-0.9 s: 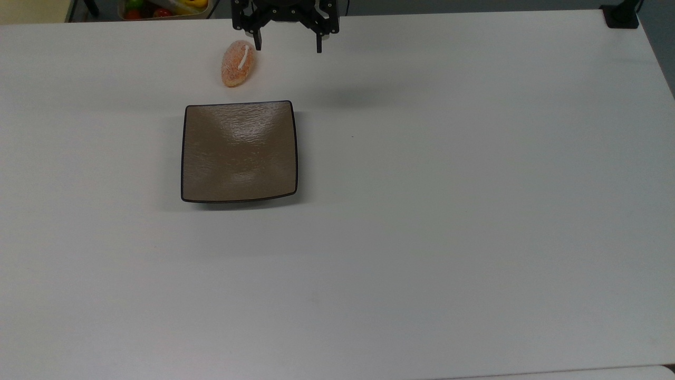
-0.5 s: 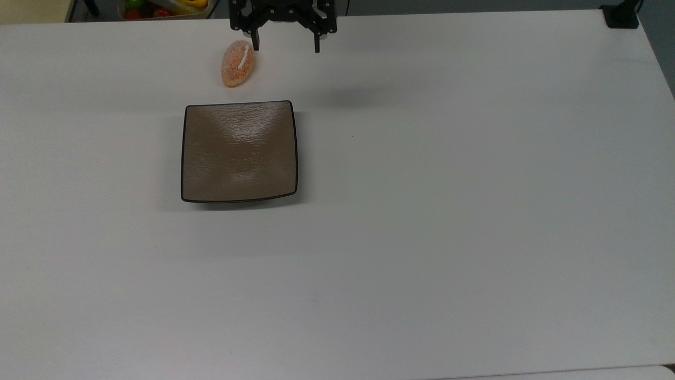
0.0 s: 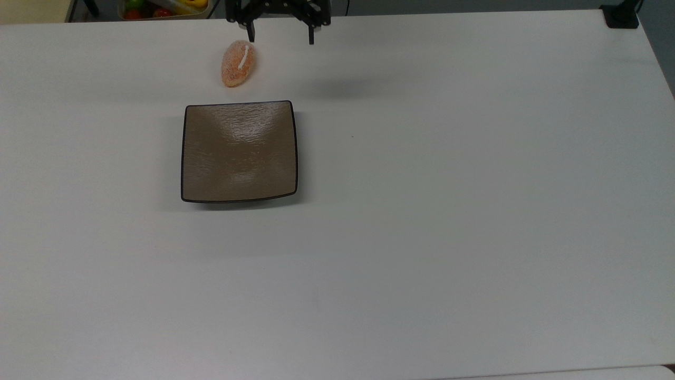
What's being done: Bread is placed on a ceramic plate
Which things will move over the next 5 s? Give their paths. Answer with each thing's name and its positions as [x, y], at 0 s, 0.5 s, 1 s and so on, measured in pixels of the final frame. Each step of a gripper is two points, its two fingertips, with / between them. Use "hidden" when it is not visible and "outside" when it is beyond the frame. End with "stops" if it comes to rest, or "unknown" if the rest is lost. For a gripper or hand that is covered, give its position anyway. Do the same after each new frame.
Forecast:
oval sesame bread roll: [238, 63] [238, 63] [238, 63] [238, 63] [238, 63] [237, 64] [226, 60] [210, 71] [226, 129] [240, 151] [240, 157]
gripper: [255, 38]/[309, 40] [241, 9]/[290, 10] [230, 31]/[273, 34] [214, 46]/[254, 49] [222, 54]/[256, 57] [235, 58]/[244, 59] [223, 50]/[232, 51] [206, 59]/[215, 60] [227, 124]/[236, 125] [230, 138]/[254, 142] [219, 133]/[265, 140]

